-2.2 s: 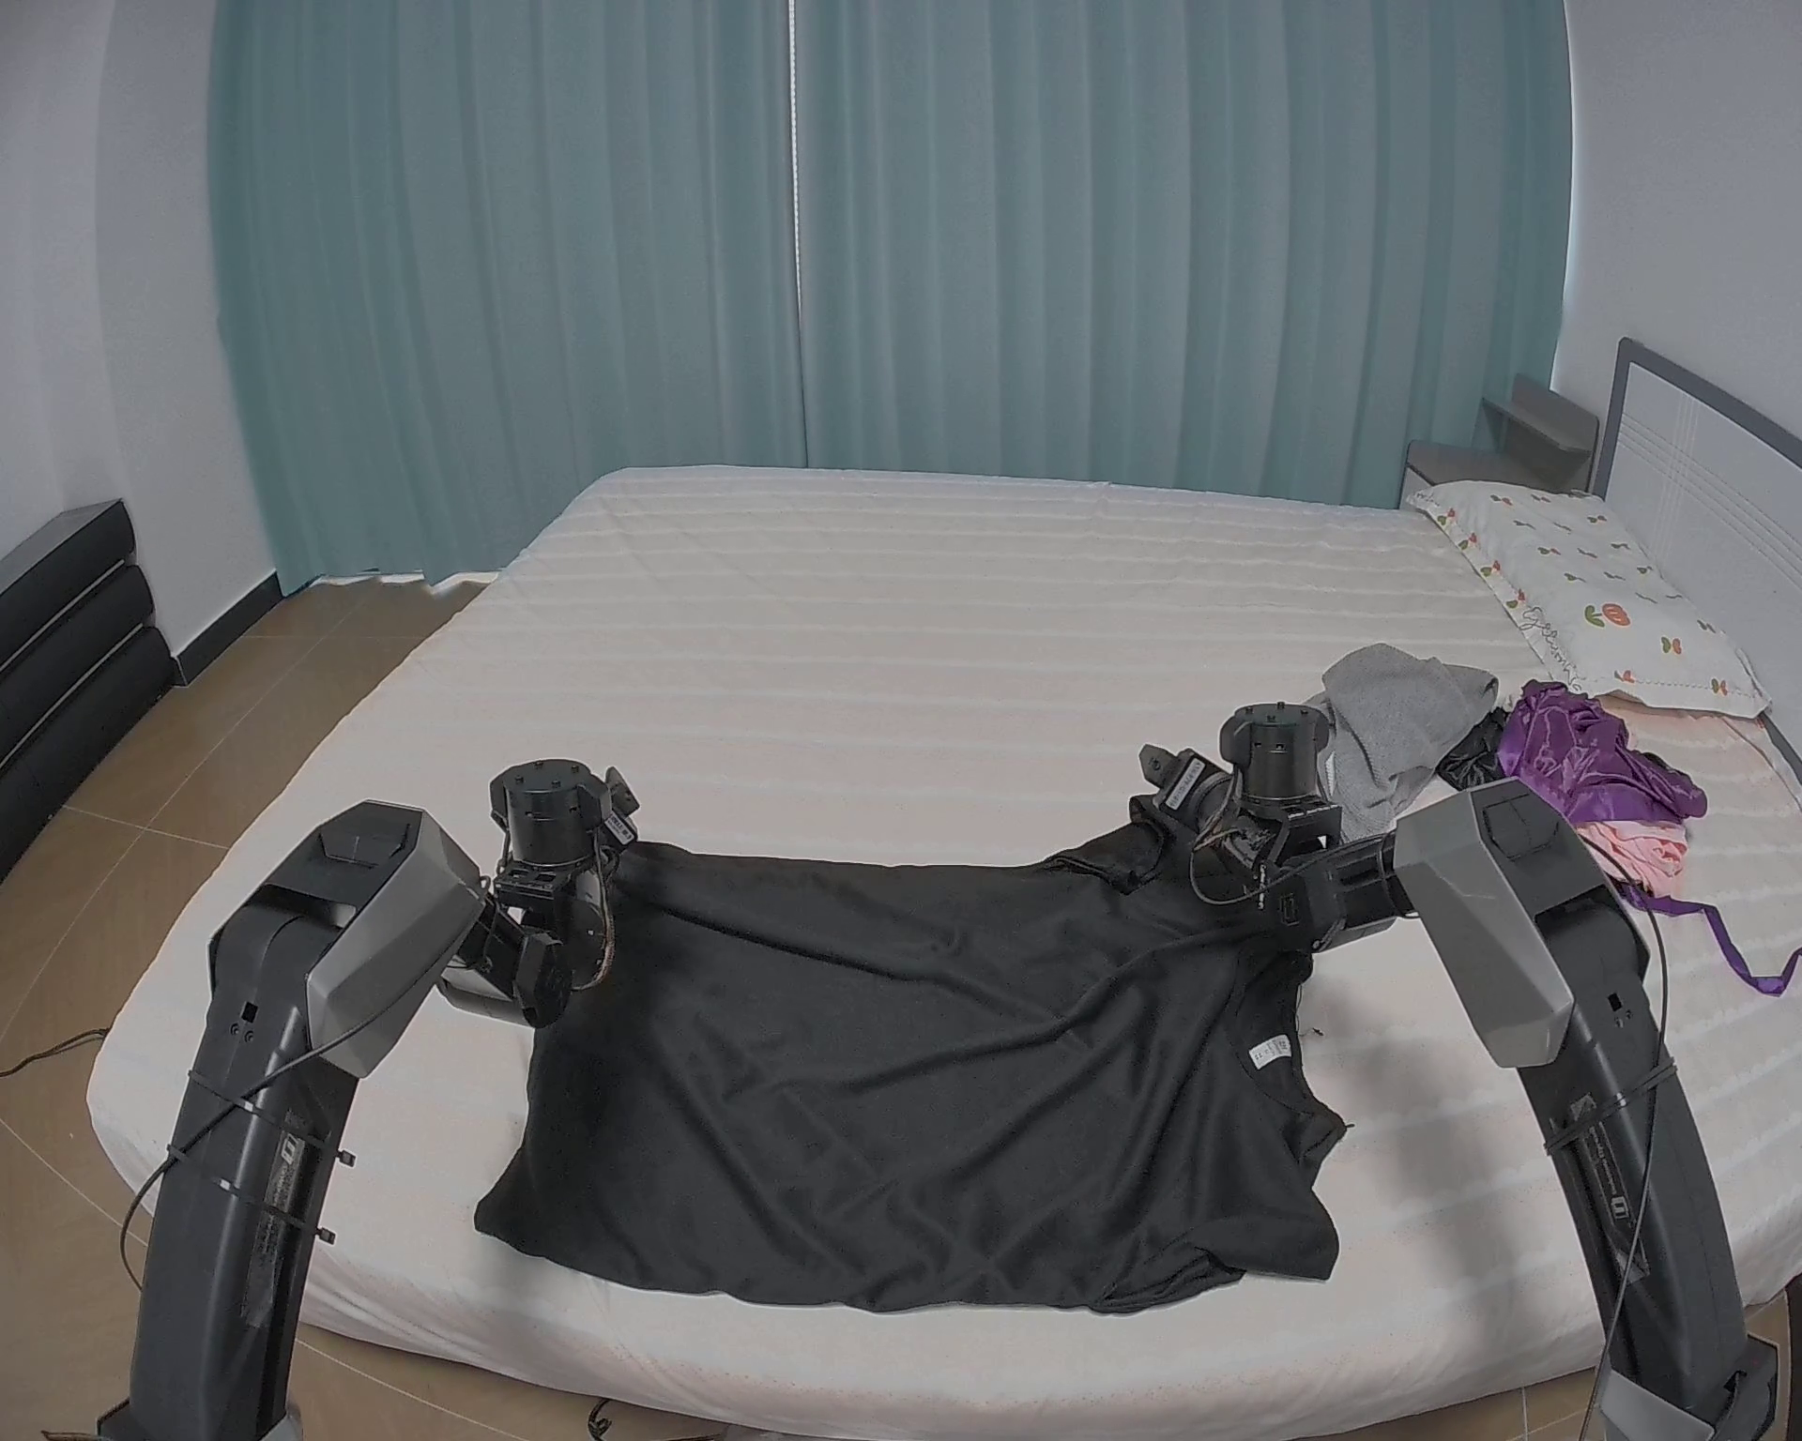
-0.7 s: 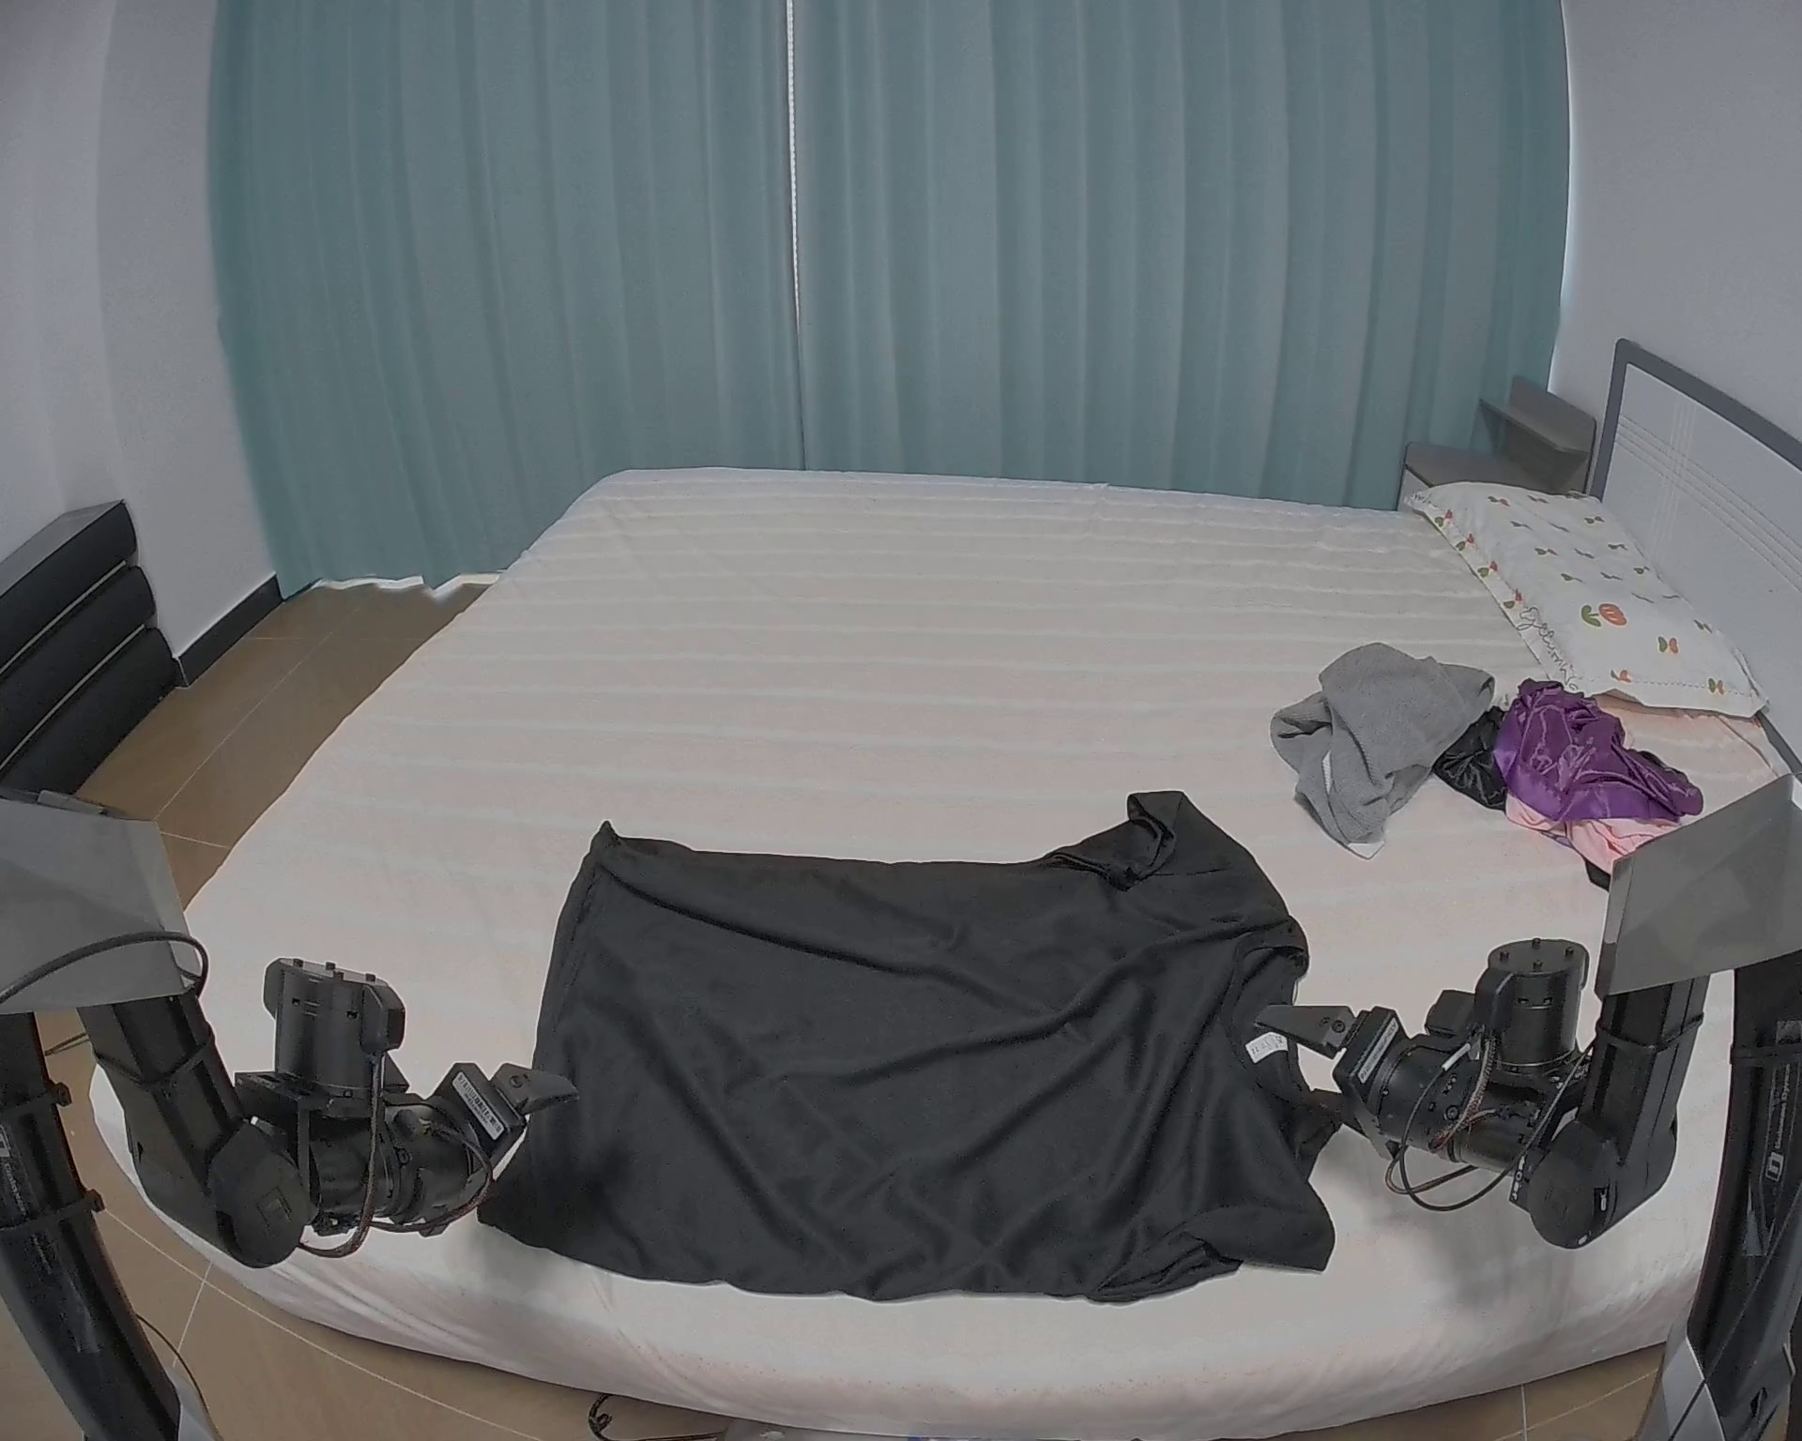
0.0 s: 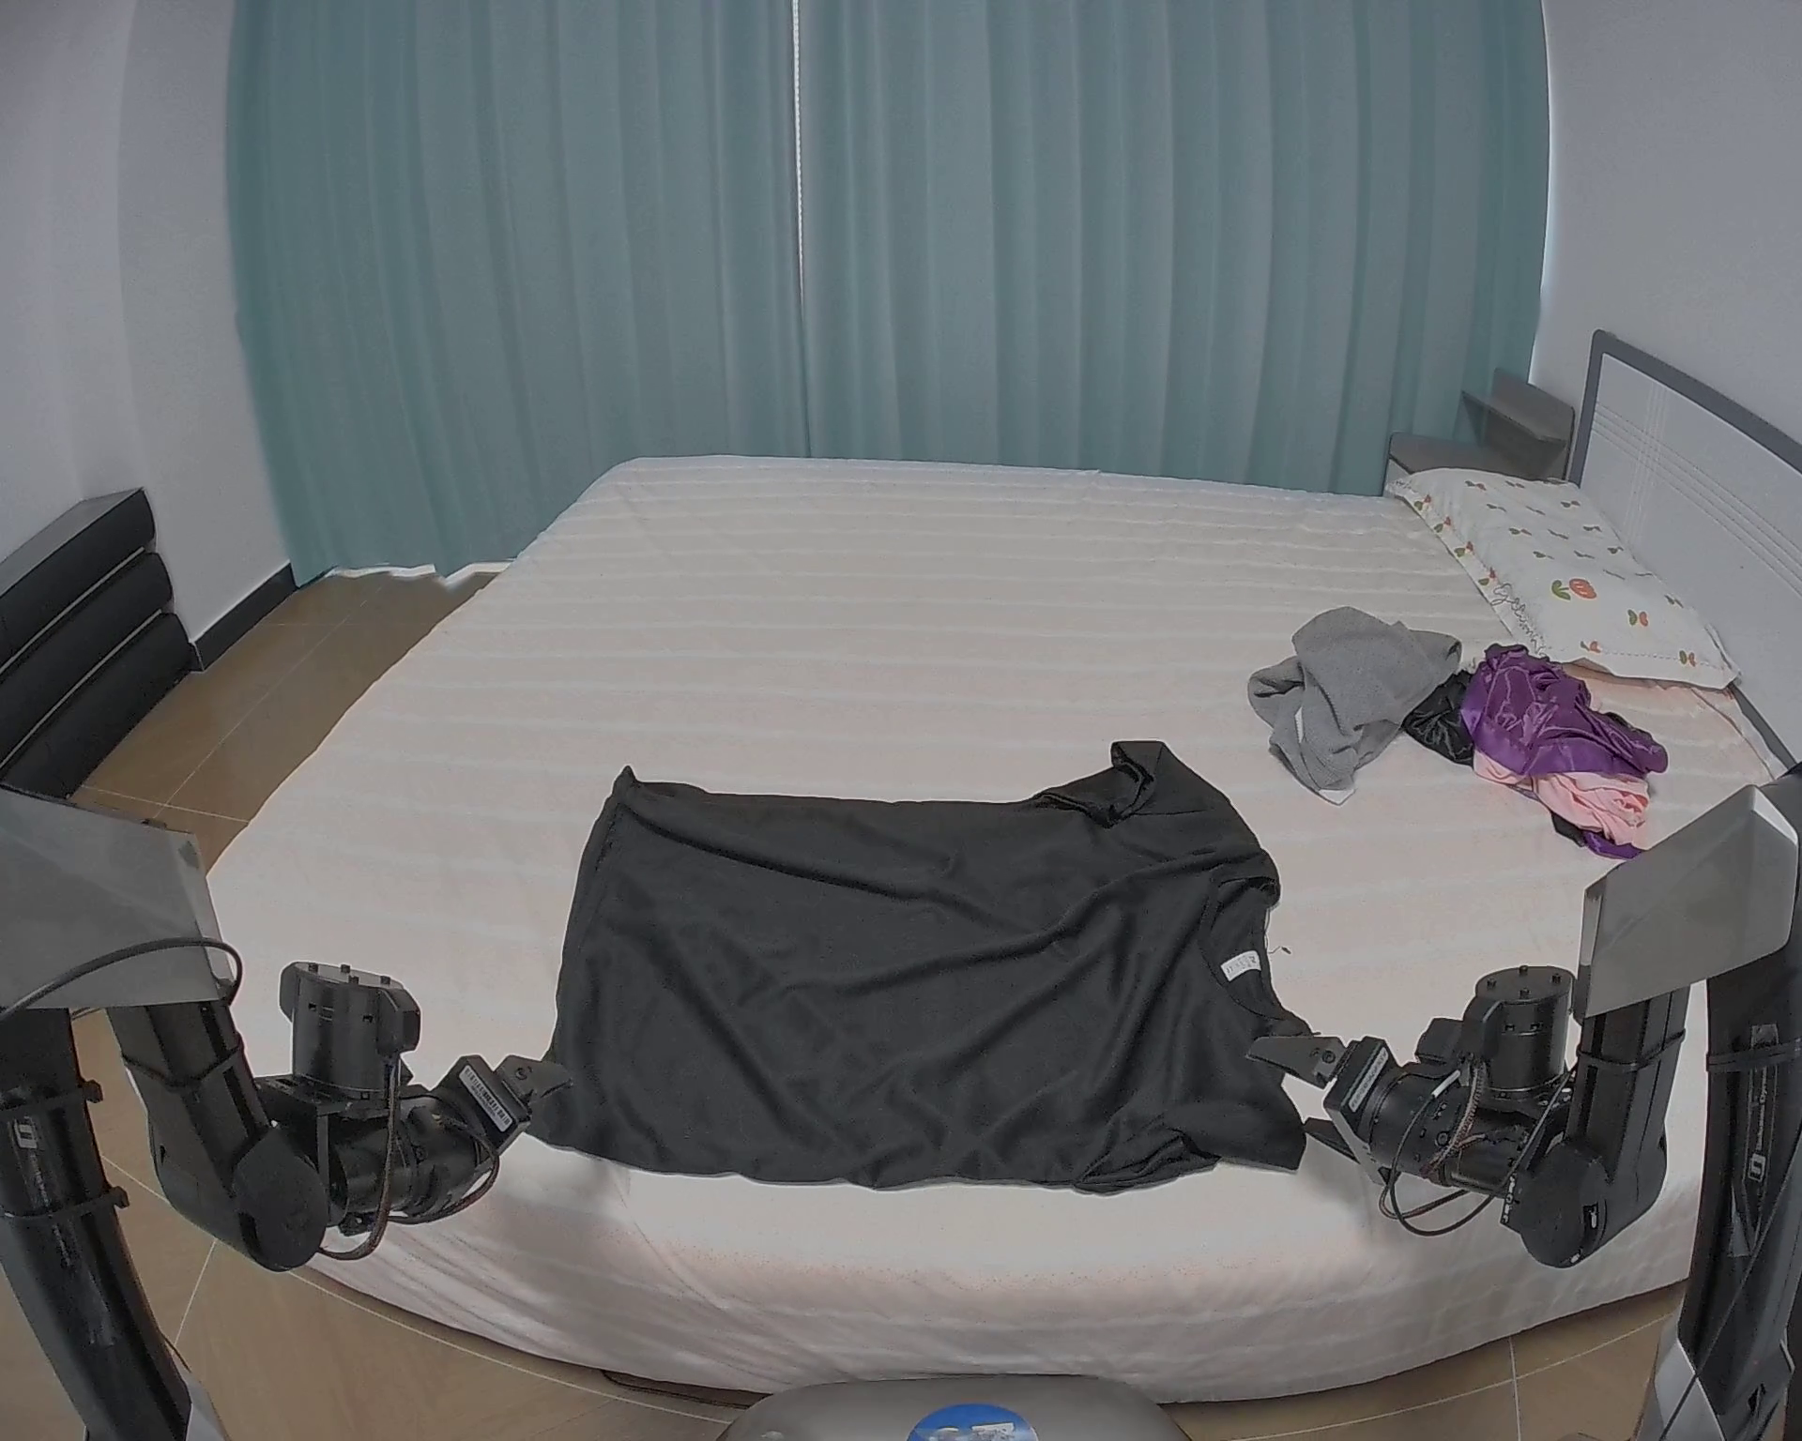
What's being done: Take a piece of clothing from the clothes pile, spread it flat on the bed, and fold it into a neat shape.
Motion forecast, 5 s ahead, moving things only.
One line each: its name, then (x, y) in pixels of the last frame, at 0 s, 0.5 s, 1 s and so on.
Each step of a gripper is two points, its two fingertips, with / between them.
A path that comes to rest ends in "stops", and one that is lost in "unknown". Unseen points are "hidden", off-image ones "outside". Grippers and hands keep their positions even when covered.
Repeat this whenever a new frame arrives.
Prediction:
black T-shirt: (921, 977) (921, 971) (921, 971) (912, 974) (912, 974) (918, 974) (941, 987) (964, 999) (967, 1026) (966, 1050) (966, 1050)
robot's left gripper: (486, 1164)/(563, 1081) (504, 1126)/(591, 1059) (539, 1105)/(551, 1097) (484, 1119)/(489, 1115) (467, 1114)/(471, 1110) (465, 1107)/(469, 1103) (457, 1093)/(461, 1089) (450, 1114)/(456, 1110) (475, 1161)/(481, 1158) (492, 1184)/(498, 1182) (493, 1188)/(500, 1185)
robot's right gripper: (1256, 1050)/(1309, 1123) (1250, 1053)/(1303, 1125) (1249, 1054)/(1303, 1126) (1254, 1057)/(1321, 1117) (1244, 1094)/(1283, 1118) (1304, 1099)/(1309, 1102) (1369, 1130)/(1374, 1133) (1427, 1086)/(1433, 1090) (1390, 1167)/(1396, 1169) (1302, 1121)/(1387, 1147) (1314, 1107)/(1394, 1146)

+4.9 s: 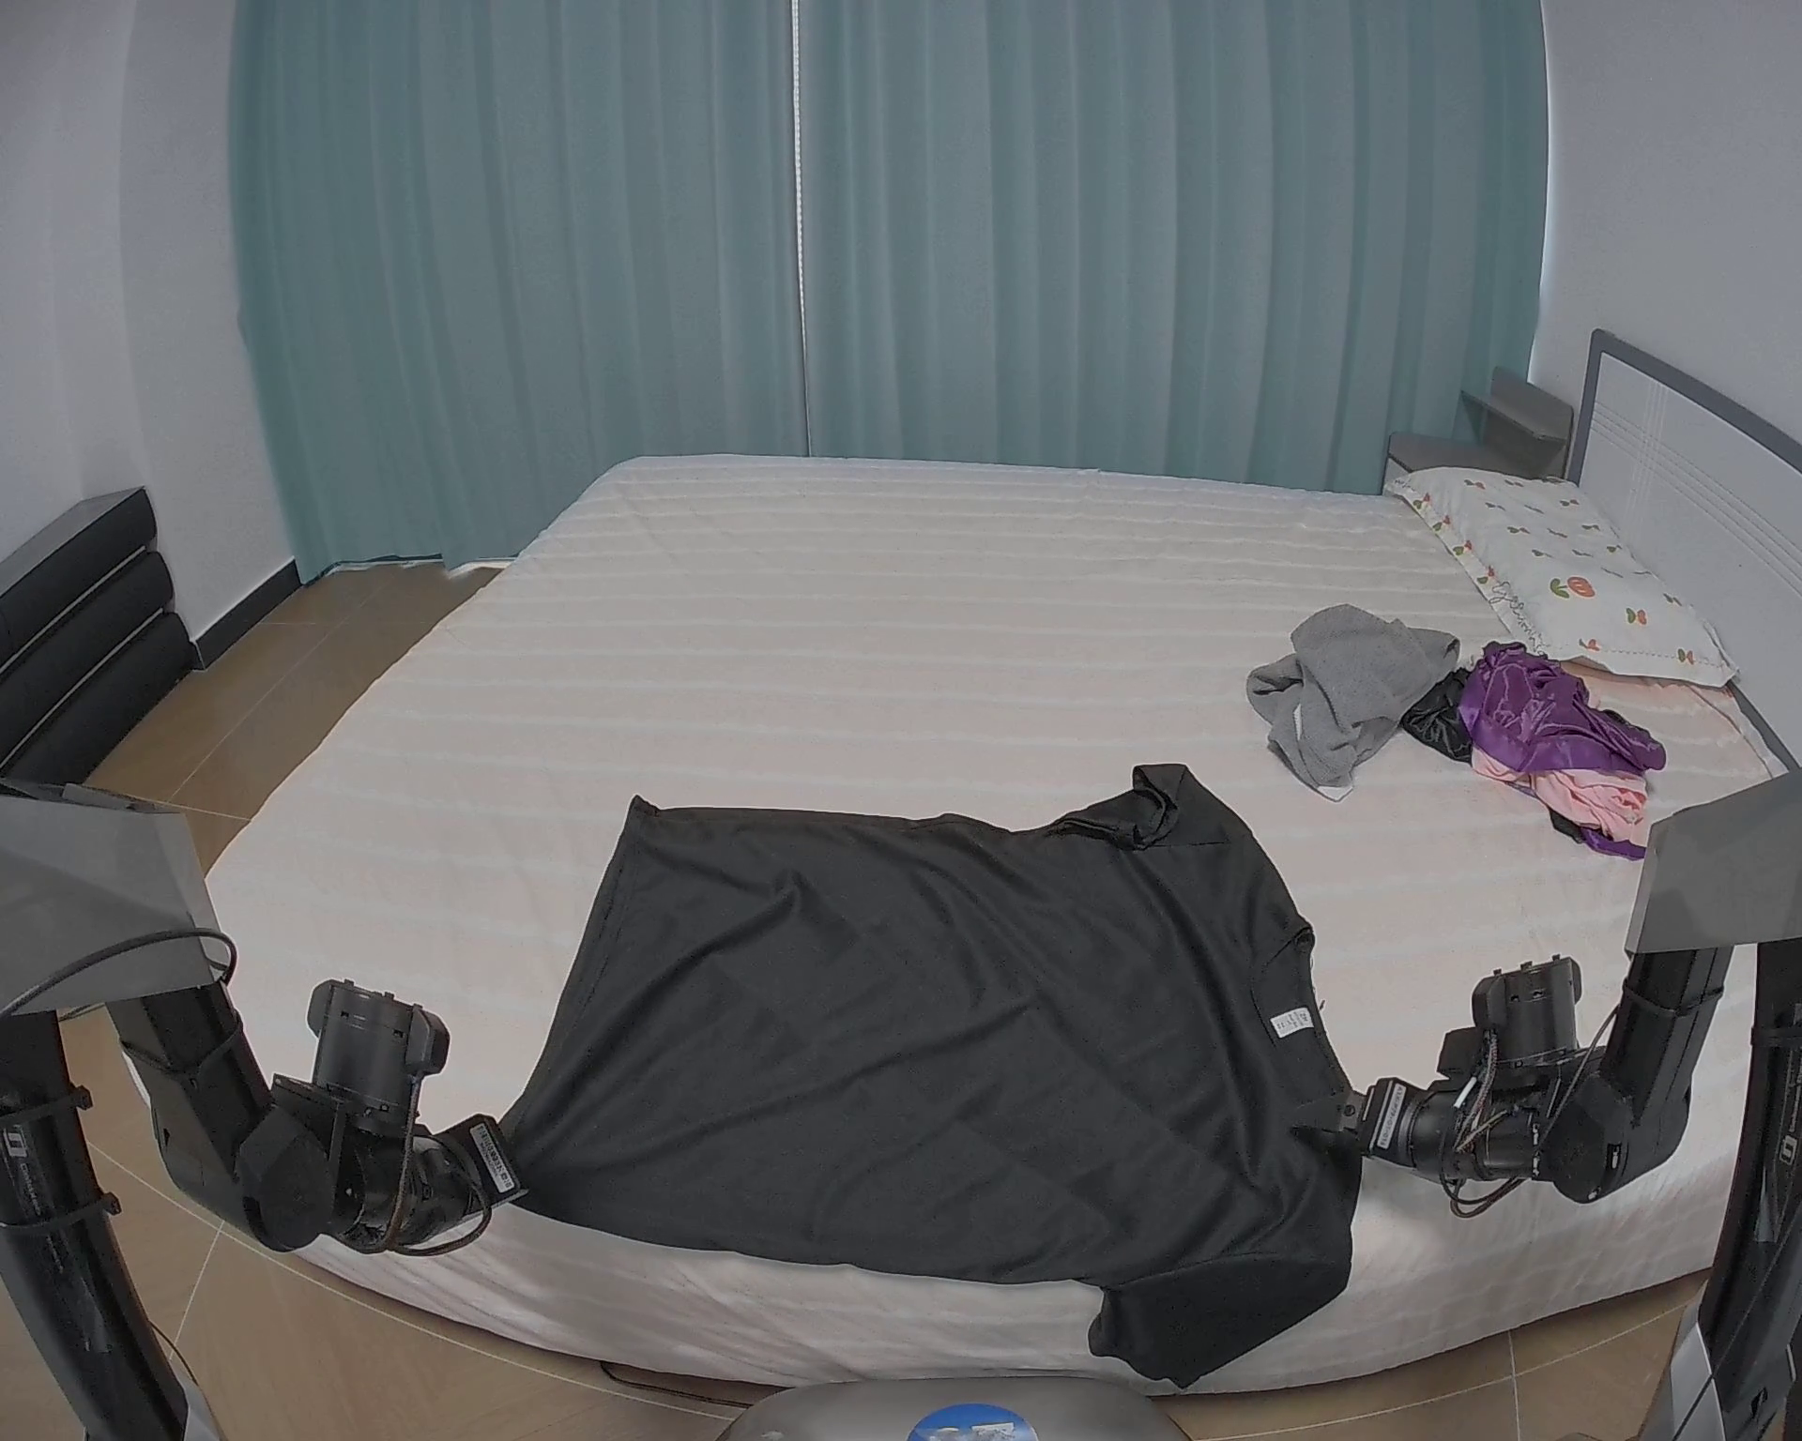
black T-shirt: (966, 1050) (966, 1050) (977, 1053) (983, 1058) (983, 1058) (983, 1058) (1007, 1058) (1054, 1063) (1053, 1068) (1040, 1079) (1031, 1114)
robot's left gripper: (493, 1188)/(499, 1185) (494, 1189)/(501, 1186) (493, 1199)/(499, 1197) (494, 1216)/(500, 1213) (455, 1204)/(557, 1146) (446, 1113)/(530, 1027) (436, 1103)/(514, 1014) stops
robot's right gripper: (1302, 1117)/(1386, 1150) (1342, 1111)/(1383, 1131) (1406, 1111)/(1411, 1113) (1427, 1115)/(1431, 1117) (1398, 1048)/(1473, 1099) (1384, 1006)/(1456, 1066) (1380, 1009)/(1453, 1069) (1370, 1017)/(1445, 1076) (1369, 1018)/(1443, 1077) (1360, 1031)/(1436, 1088) (1346, 1038)/(1422, 1092)

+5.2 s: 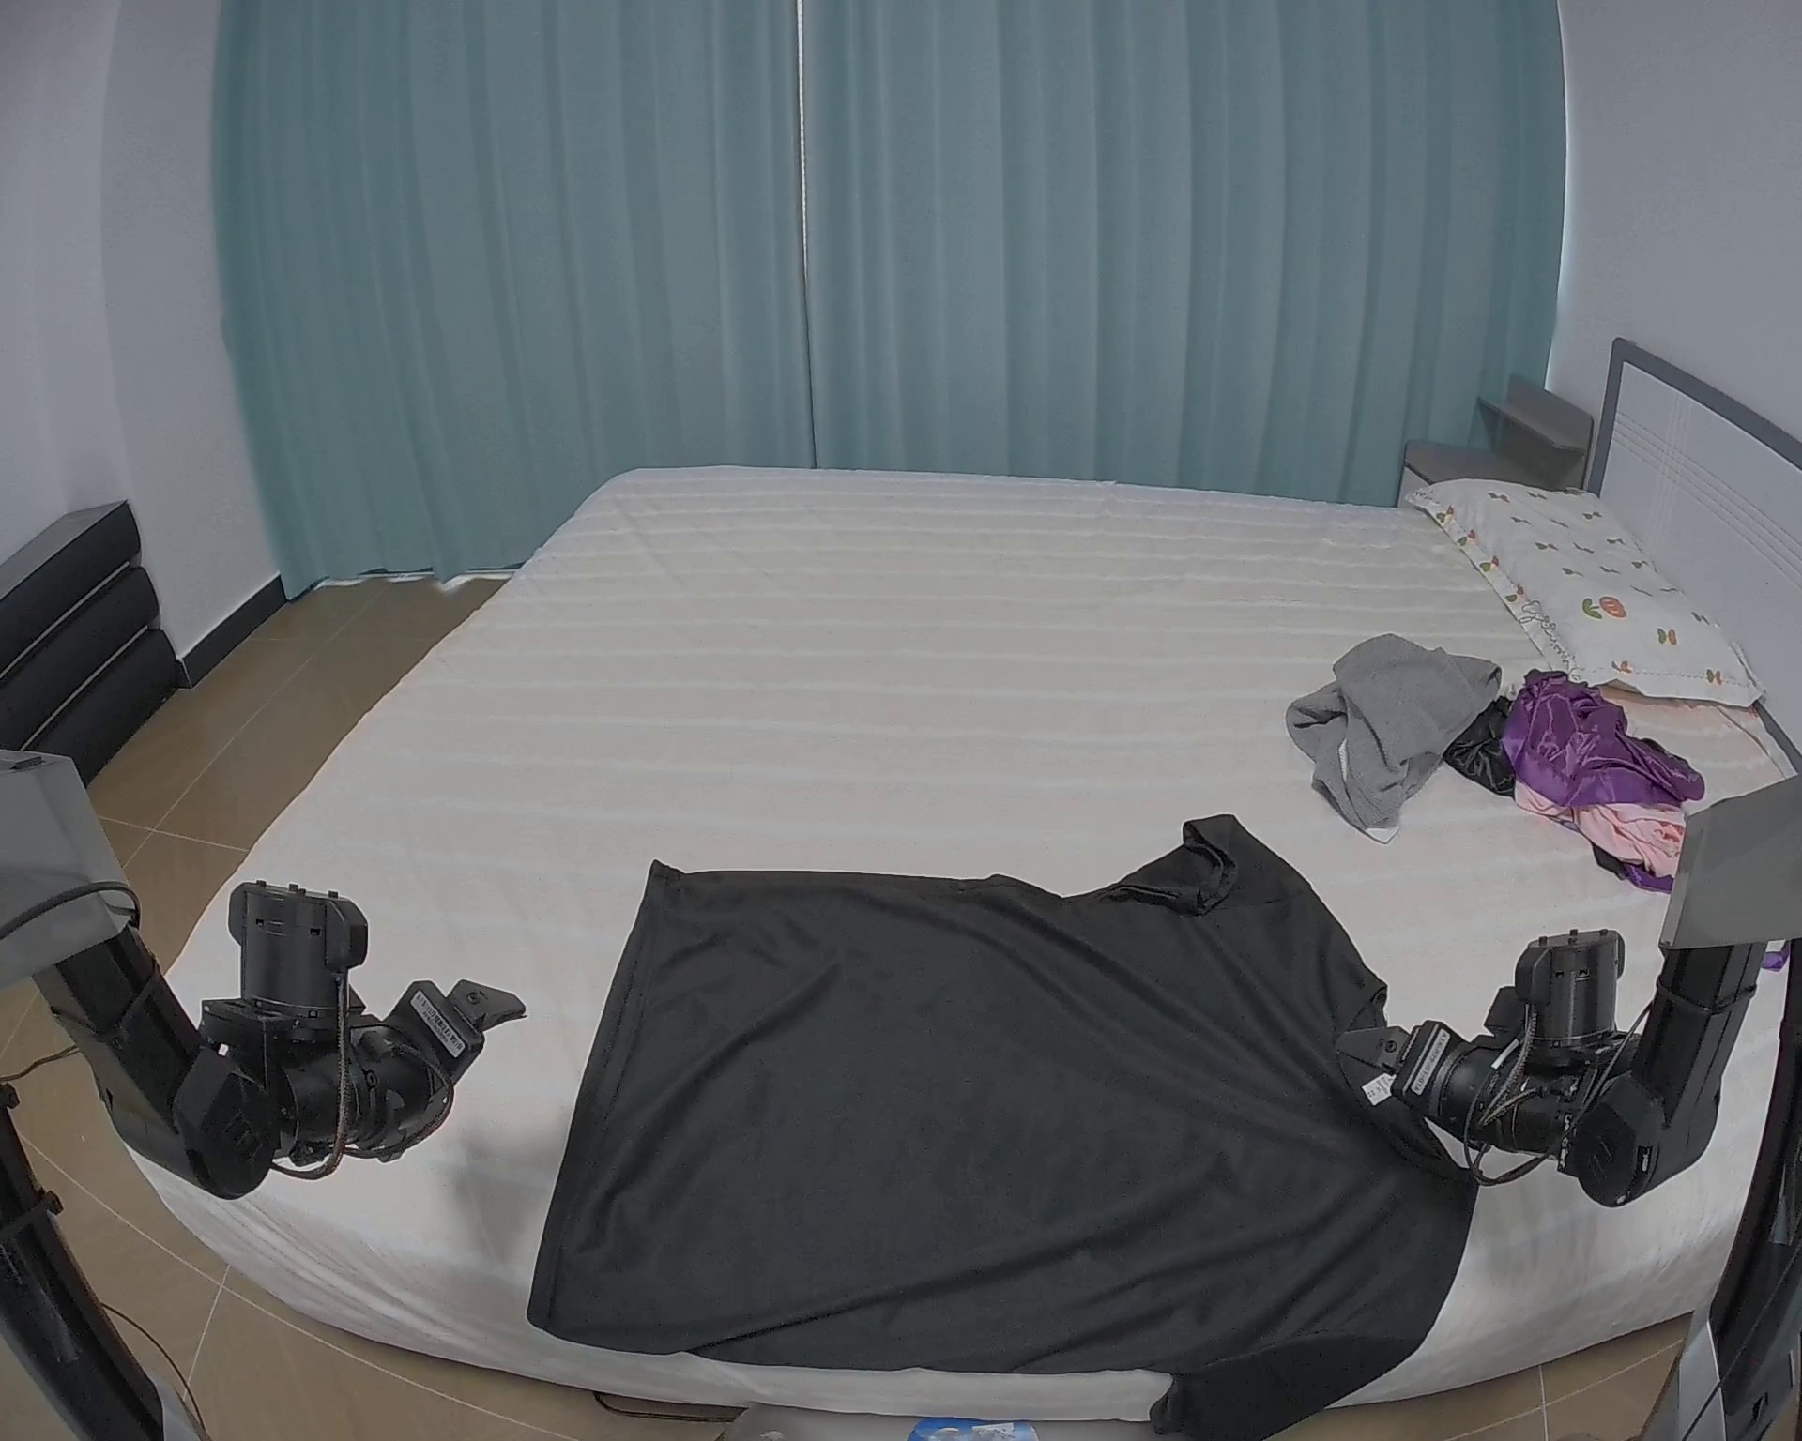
robot's left gripper: (442, 1105)/(517, 1011) (445, 1111)/(520, 1019) (451, 1127)/(526, 1036) (468, 1153)/(543, 1063) (474, 1172)/(550, 1084) (478, 1179)/(555, 1094) (482, 1187)/(561, 1104) (483, 1188)/(564, 1106) (484, 1189)/(564, 1106) (492, 1152)/(569, 1066) (562, 922)/(636, 834)
robot's right gripper: (1343, 1046)/(1420, 1099) (1342, 1049)/(1418, 1102) (1285, 1031)/(1357, 1096) (1203, 915)/(1279, 986) (1155, 876)/(1234, 944) (1142, 847)/(1220, 912) (1167, 880)/(1175, 886) (1158, 810)/(1163, 814) (1120, 774)/(1177, 809) (1140, 761)/(1220, 814) (1212, 794)/(1287, 856)

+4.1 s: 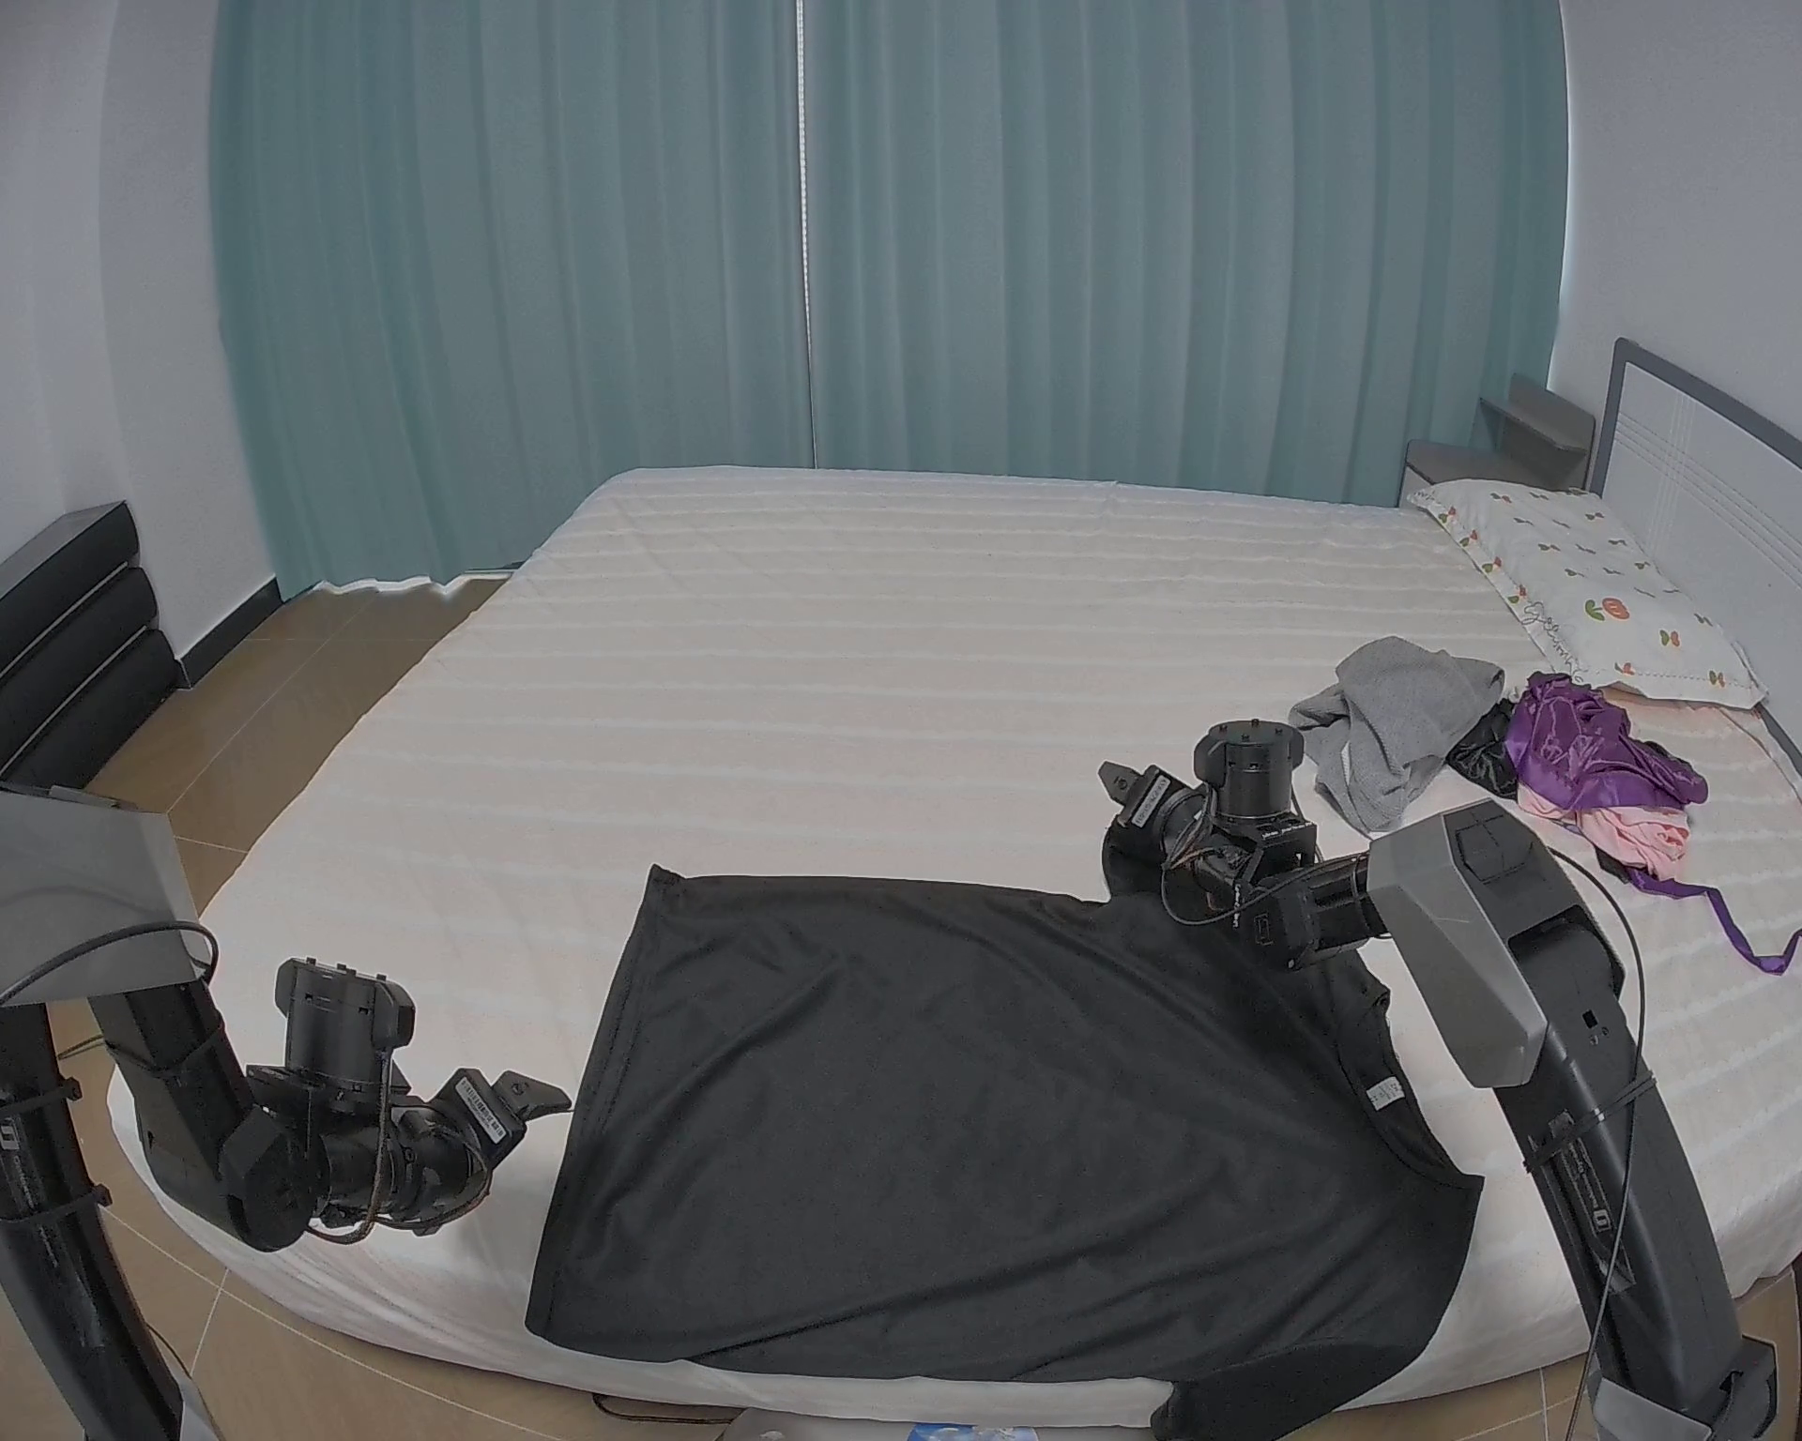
robot's left gripper: (484, 1188)/(564, 1105) (498, 1118)/(575, 1032) (584, 901)/(660, 818) (642, 904)/(720, 838) (634, 897)/(713, 834) (667, 891)/(678, 882) (661, 888)/(666, 884) (661, 892)/(666, 888) (660, 892)/(665, 888) (652, 885)/(657, 881) (640, 861)/(645, 857)
robot's right gripper: (1114, 772)/(1190, 819) (1156, 779)/(1236, 832) (1223, 795)/(1296, 858) (1259, 796)/(1328, 862) (1275, 802)/(1344, 869) (1269, 830)/(1340, 892) (1256, 860)/(1331, 911) (1262, 853)/(1338, 904) (1273, 865)/(1334, 905) (1310, 863)/(1315, 866) (1339, 811)/(1343, 814)

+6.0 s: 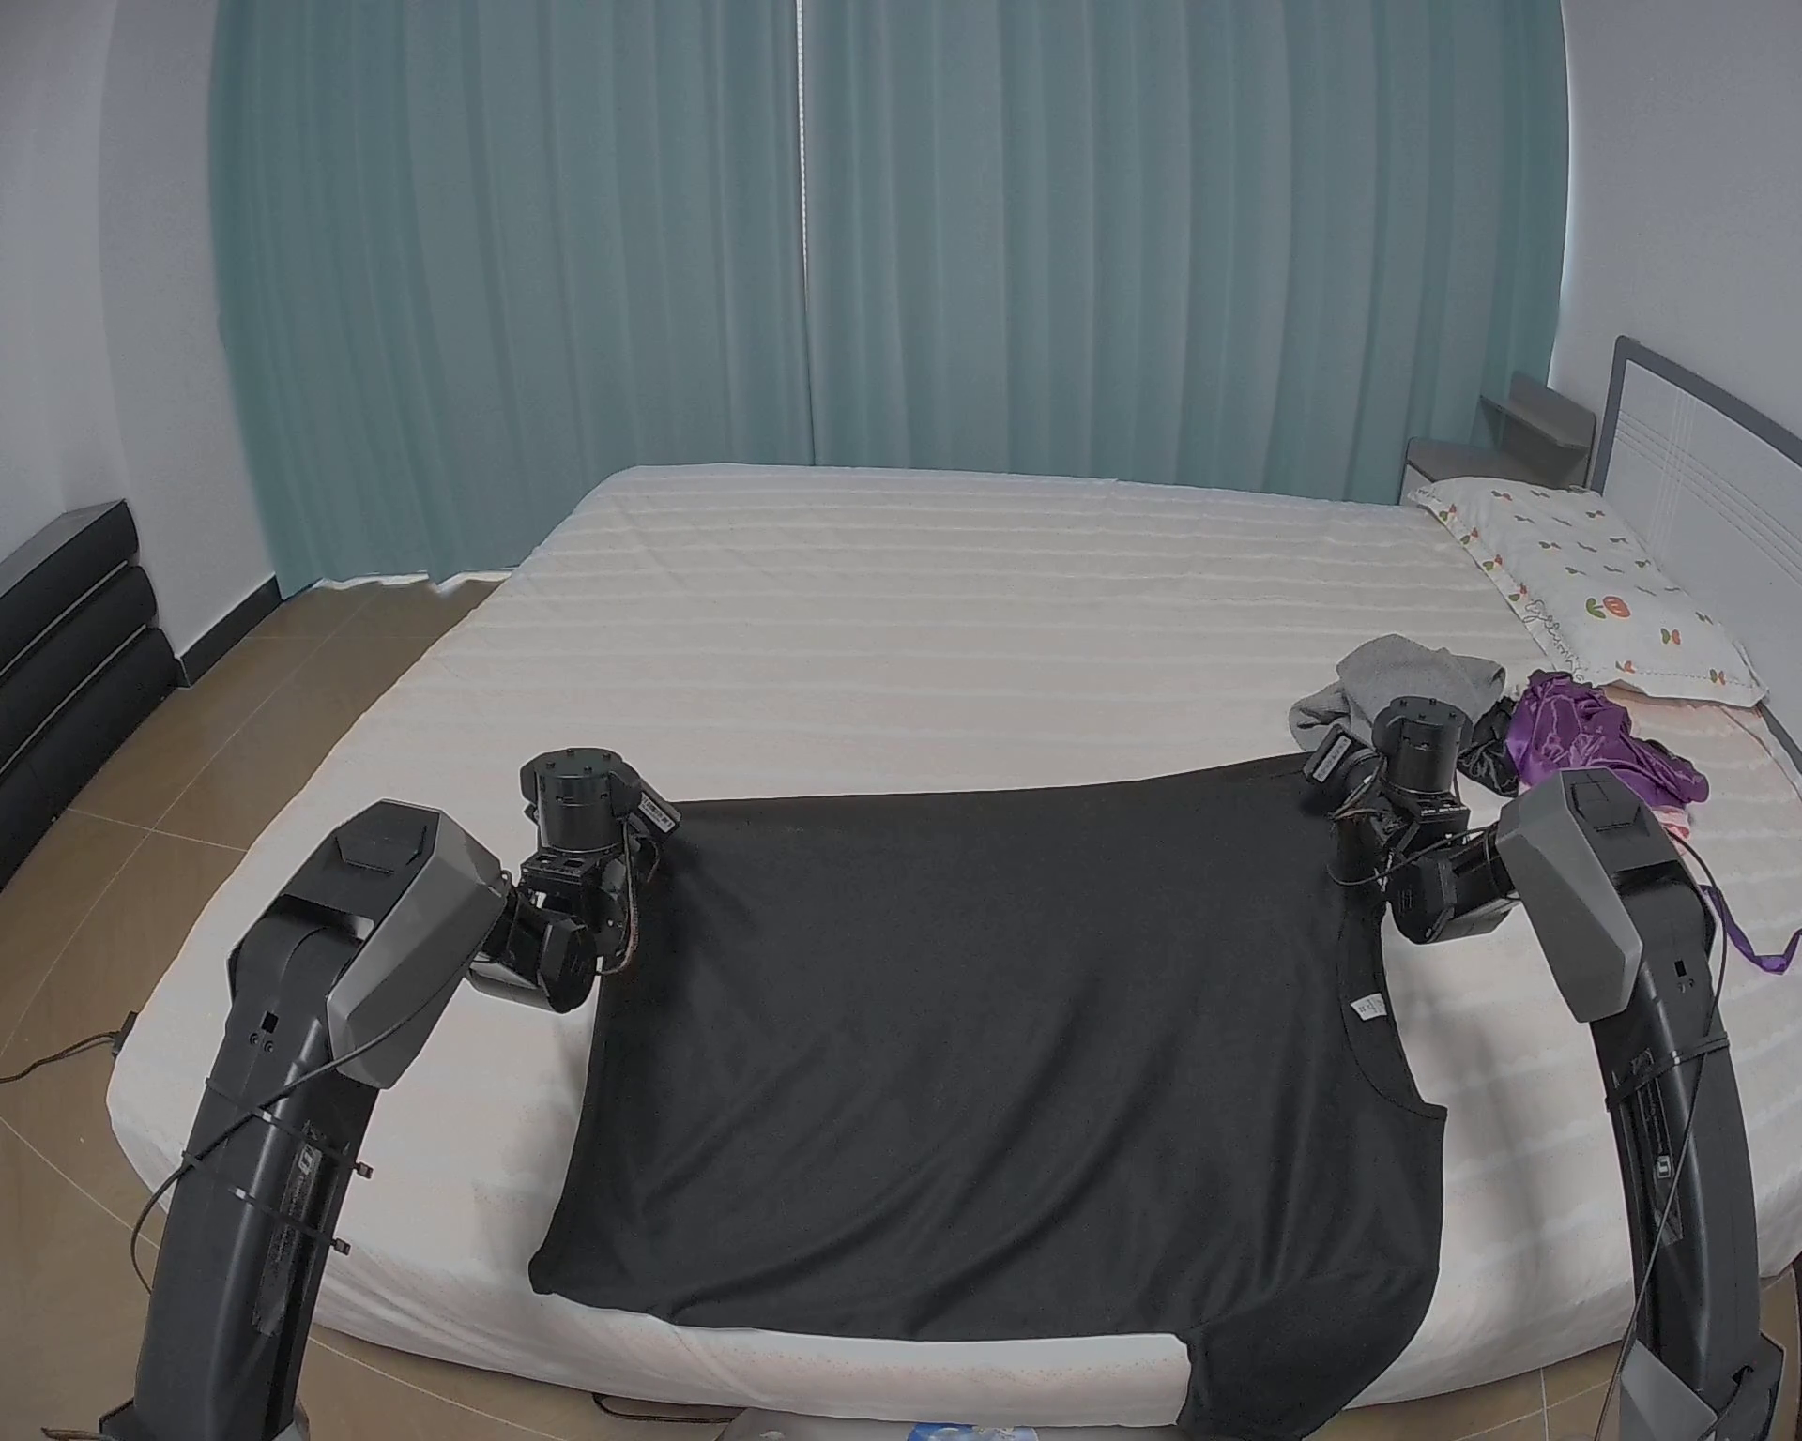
black T-shirt: (1017, 1070) (1015, 1073) (1012, 1079) (1008, 1089) (1005, 1098) (1005, 1098) (1007, 1071) (1006, 1044) (978, 1048) stops
robot's left gripper: (618, 809)/(623, 805) (604, 791)/(609, 787) (611, 813)/(616, 809) (574, 865)/(651, 802) (540, 929)/(620, 855) (519, 1114)/(599, 1021) (530, 1227)/(604, 1131) (533, 1228)/(604, 1132) (531, 1210)/(610, 1122) (494, 1195)/(581, 1123) (513, 1186)/(552, 1158)
robot's right gripper: (1348, 747)/(1353, 750) (1330, 798)/(1334, 801) (1332, 792)/(1338, 795) (1299, 808)/(1375, 856) (1312, 859)/(1383, 924) (1330, 979)/(1388, 1060) (1321, 1060)/(1370, 1145) (1319, 1070)/(1367, 1155) (1315, 1073)/(1365, 1157) (1311, 1074)/(1361, 1157) (1306, 1086)/(1358, 1167)

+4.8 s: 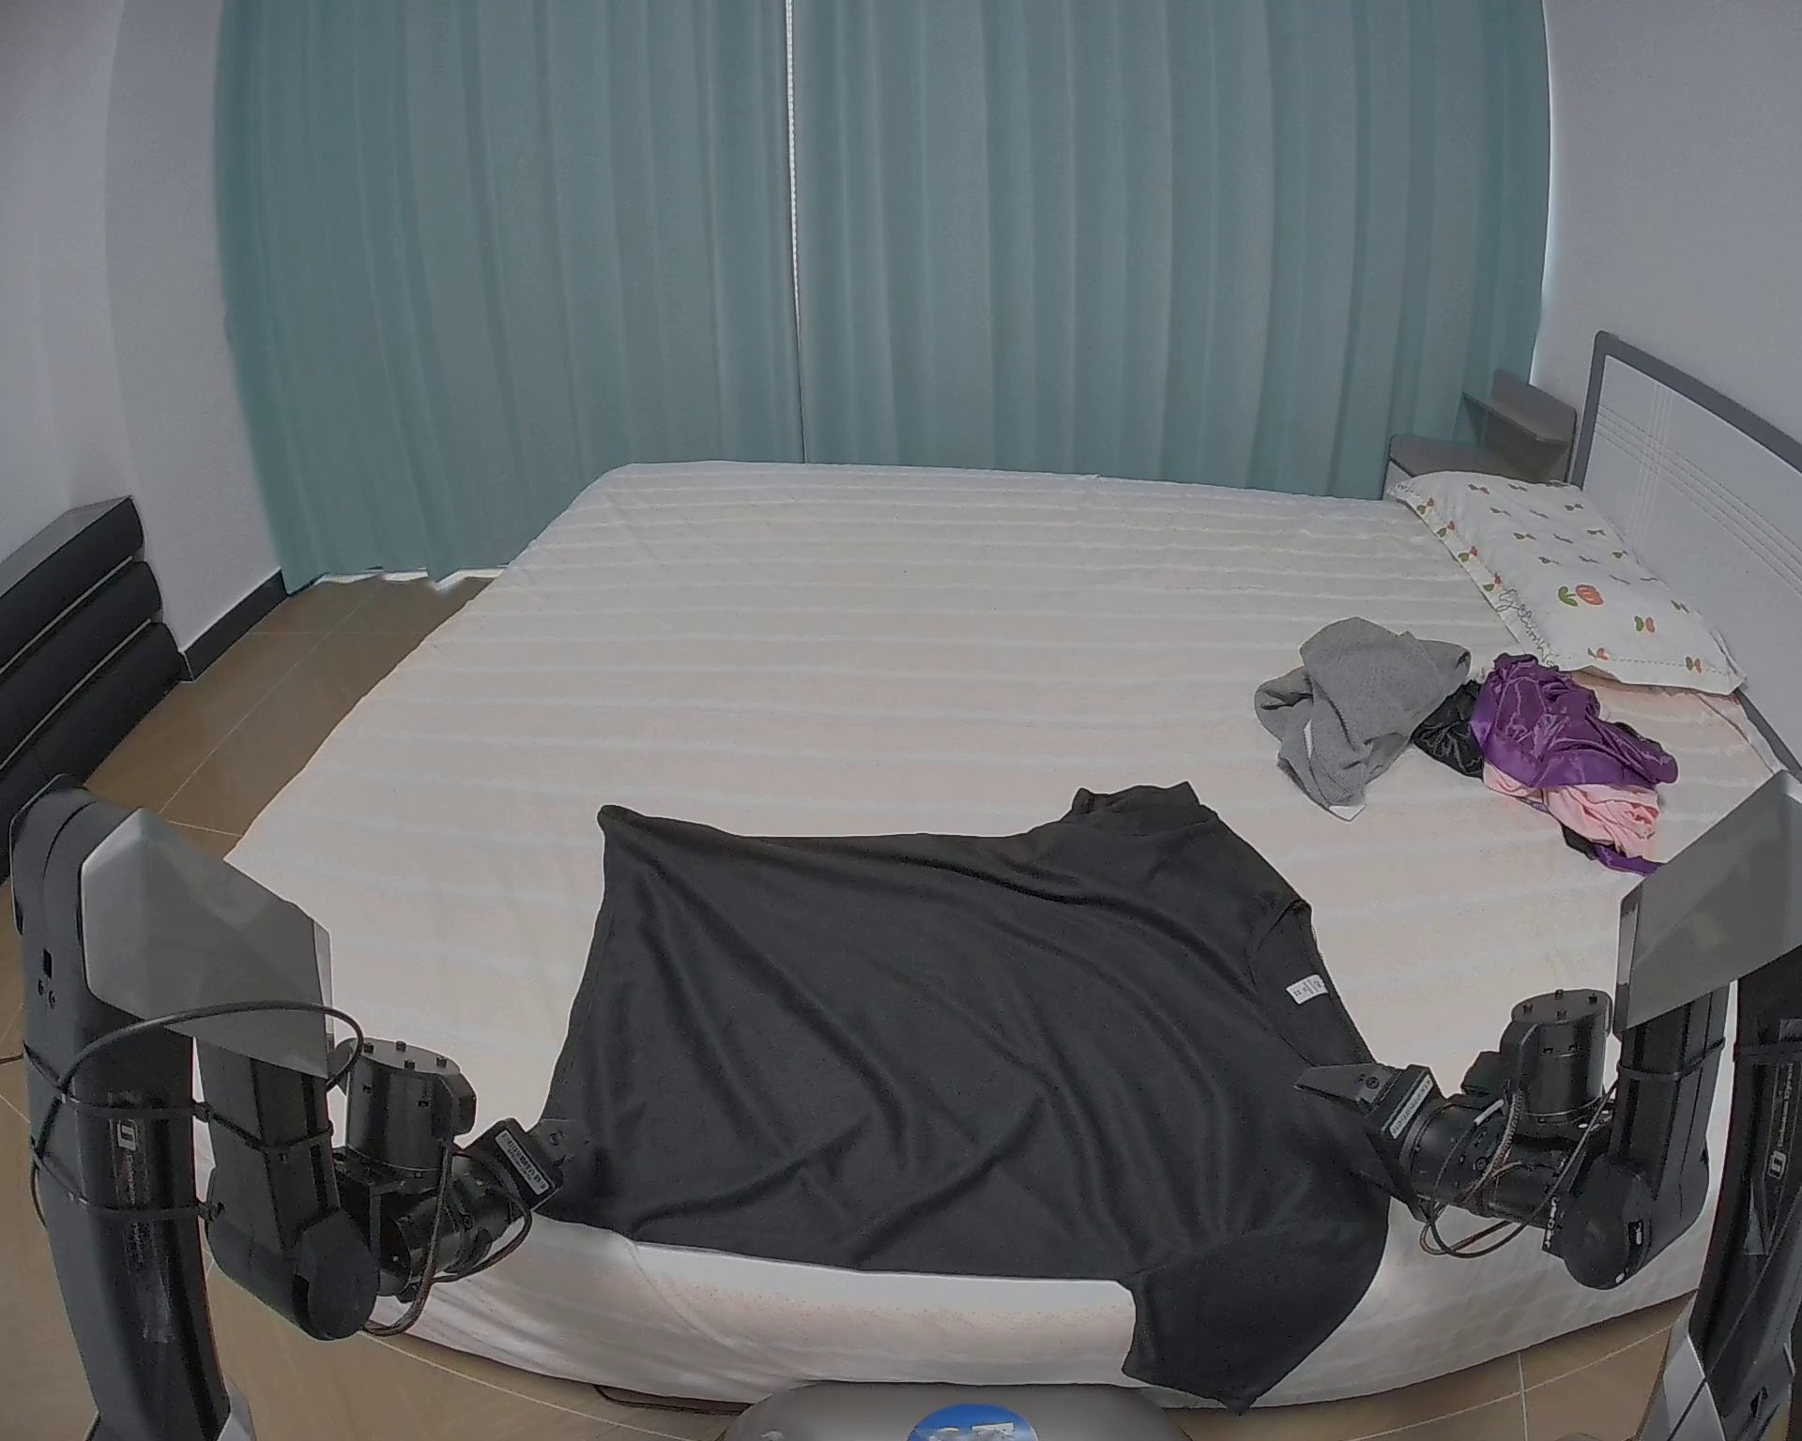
robot's left gripper: (490, 1200)/(577, 1133) (492, 1174)/(497, 1170) (476, 1172)/(482, 1169) (483, 1195)/(489, 1192) (485, 1203)/(490, 1200) stops
robot's right gripper: (1305, 1082)/(1357, 1163) (1310, 1106)/(1368, 1180) (1323, 1154)/(1396, 1209) (1325, 1170)/(1402, 1218) (1365, 1147)/(1369, 1150) (1358, 1066)/(1362, 1069) (1326, 1046)/(1394, 1098) (1325, 1188)/(1400, 1204) (1287, 1228)/(1365, 1237) (1350, 1212)/(1354, 1213) (1371, 1232)/(1375, 1233)

